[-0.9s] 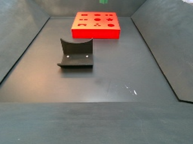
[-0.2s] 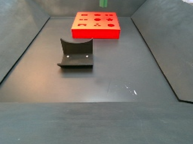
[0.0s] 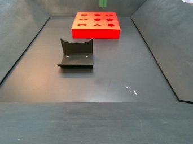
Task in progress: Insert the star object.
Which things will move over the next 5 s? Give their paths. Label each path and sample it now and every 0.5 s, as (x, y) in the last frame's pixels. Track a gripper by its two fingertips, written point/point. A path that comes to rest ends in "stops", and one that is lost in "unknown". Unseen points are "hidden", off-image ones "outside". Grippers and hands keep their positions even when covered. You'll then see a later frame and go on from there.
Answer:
green star peg: (103, 4) (103, 4) (103, 4) (106, 6) (109, 8) (110, 10) (110, 10) (112, 10) stops
robot gripper: outside outside outside outside outside outside outside (109, 0)/(116, 1) (109, 2)/(116, 4) stops

